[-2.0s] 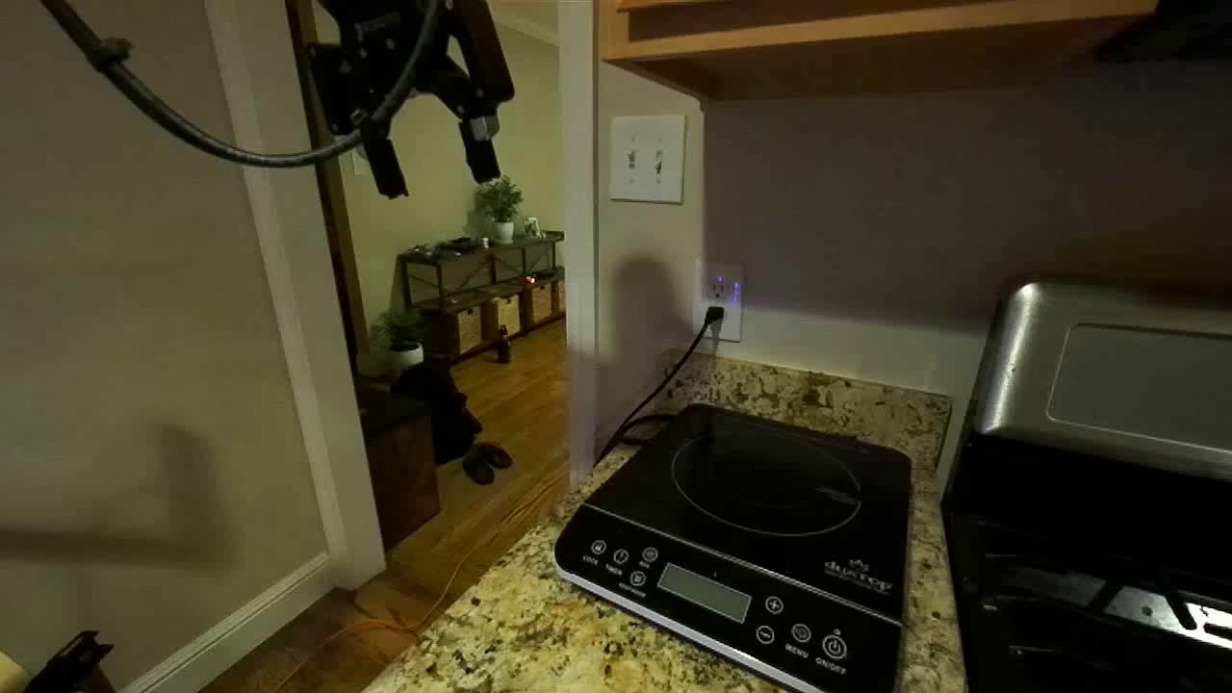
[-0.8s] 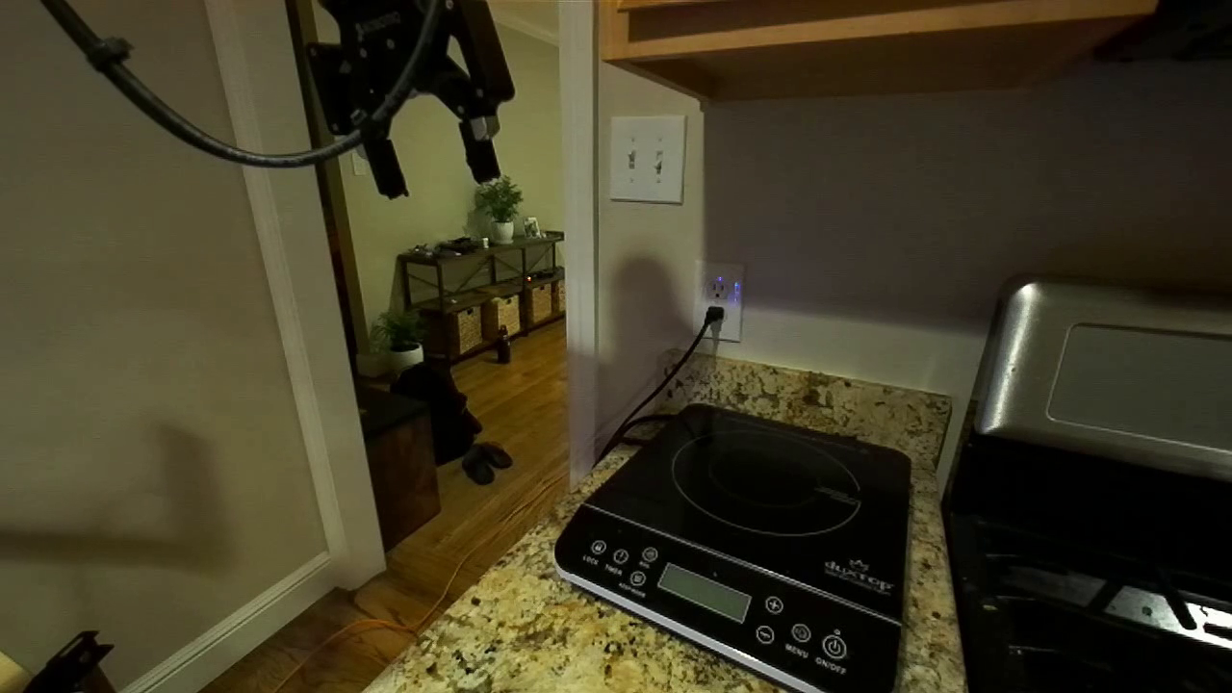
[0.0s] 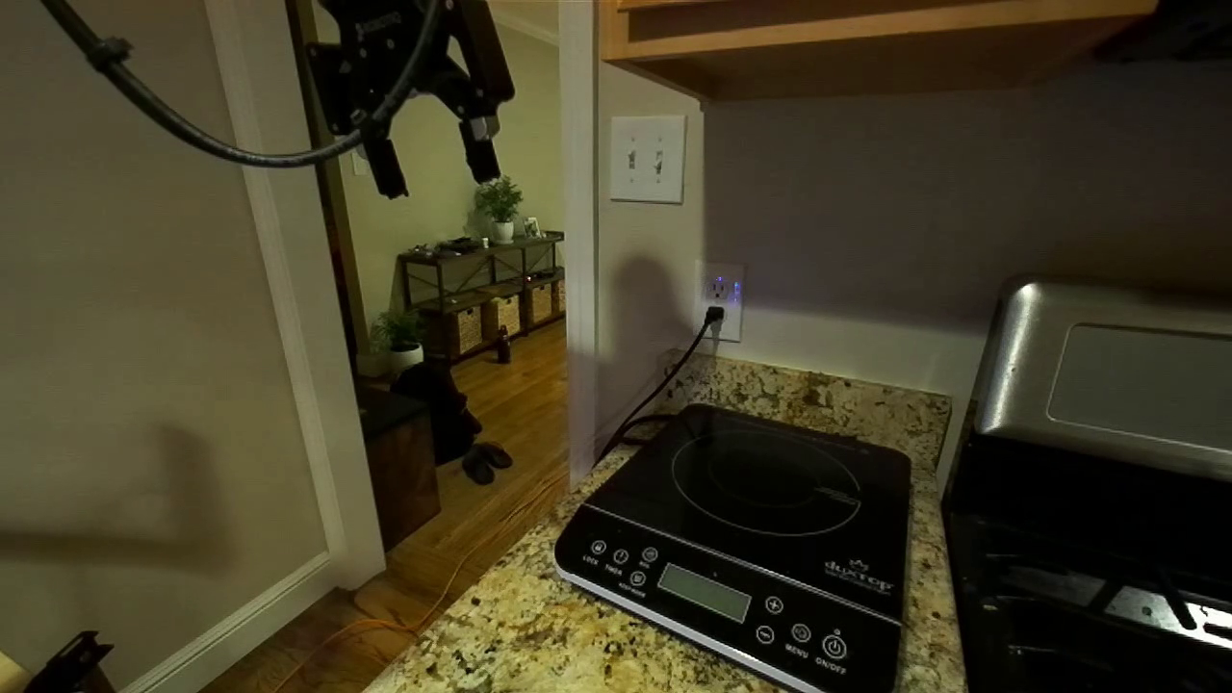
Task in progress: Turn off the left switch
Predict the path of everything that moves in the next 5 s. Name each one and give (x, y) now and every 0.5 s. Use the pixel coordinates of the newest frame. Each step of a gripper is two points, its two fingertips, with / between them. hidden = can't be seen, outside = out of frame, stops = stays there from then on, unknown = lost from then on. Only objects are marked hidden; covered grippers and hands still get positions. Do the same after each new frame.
gripper: (486, 181)/(400, 194) (486, 181)/(400, 194) (491, 173)/(405, 191) (527, 138)/(442, 169) (540, 122)/(463, 157) (528, 111)/(461, 143) (544, 105)/(484, 130) (529, 121)/(479, 138) (499, 174)/(473, 167) (532, 170)/(518, 147) (533, 171)/(522, 146)

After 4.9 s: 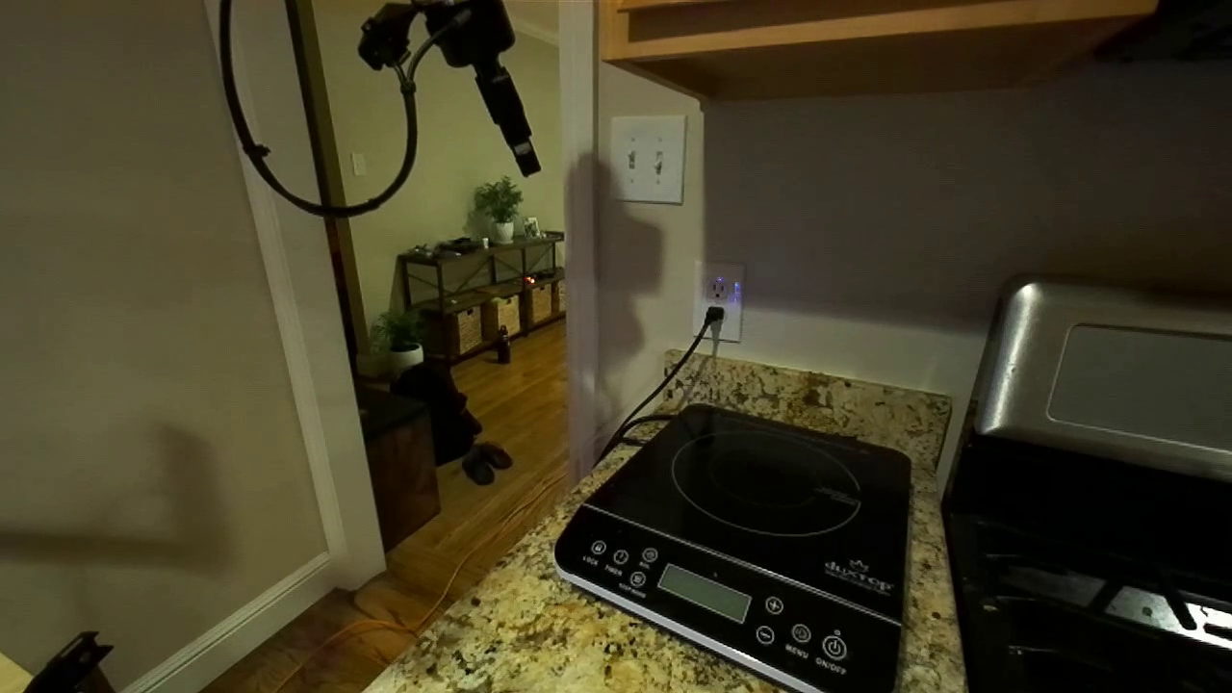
gripper: (533, 171)/(521, 146) (544, 160)/(539, 133) (578, 148)/(579, 116) (611, 166)/(615, 127) (612, 173)/(618, 133) (613, 170)/(618, 132) (612, 169)/(618, 129) (613, 171)/(618, 131) (622, 194)/(627, 155) (626, 191)/(629, 150) (626, 183)/(628, 144)

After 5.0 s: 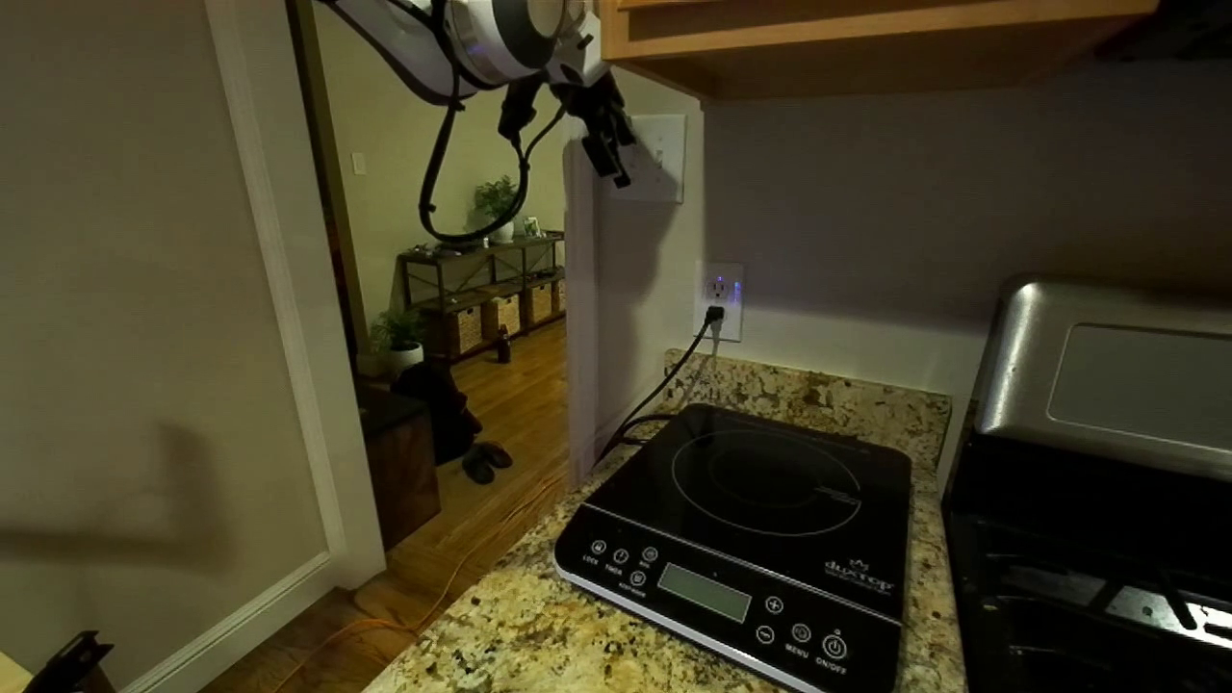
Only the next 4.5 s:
gripper: (626, 183)/(628, 144) (638, 173)/(639, 151) (637, 167)/(637, 163) (637, 168)/(638, 165) (639, 171)/(639, 168) (626, 236)/(626, 233) (588, 217)/(588, 212) (532, 213)/(529, 195) (533, 200)/(518, 186) (532, 199)/(513, 188)

